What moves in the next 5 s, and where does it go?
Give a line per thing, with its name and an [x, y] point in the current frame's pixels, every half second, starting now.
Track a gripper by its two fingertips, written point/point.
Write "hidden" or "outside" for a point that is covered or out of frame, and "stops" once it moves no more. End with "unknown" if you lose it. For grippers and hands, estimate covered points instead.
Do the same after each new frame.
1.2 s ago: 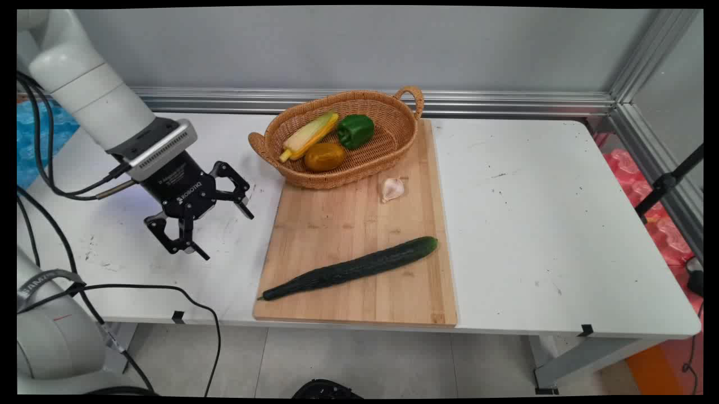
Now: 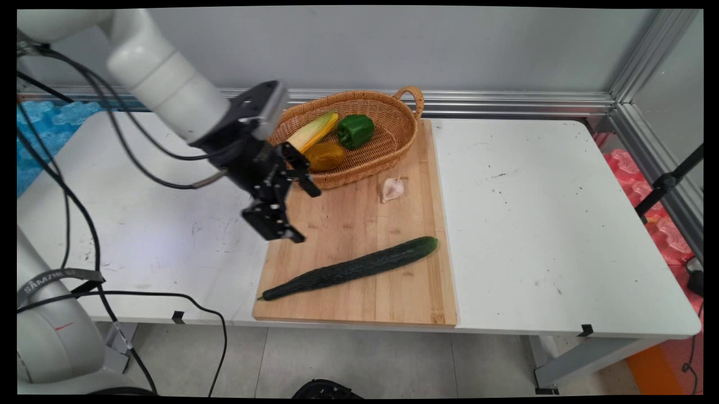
long green cucumber: [353, 268] [353, 268] [353, 268] [353, 268] [353, 267] [352, 258] [355, 222] [358, 167] [366, 144] [376, 129] [380, 128]
robot gripper: [302, 240]/[318, 194] [331, 255]/[335, 210] [348, 267]/[345, 225] [348, 274]/[344, 240] [347, 282]/[344, 255] [346, 271]/[343, 251] [345, 235]/[342, 215] [349, 180]/[345, 161] [359, 155]/[354, 138] [369, 138]/[364, 122] [372, 139]/[367, 123]

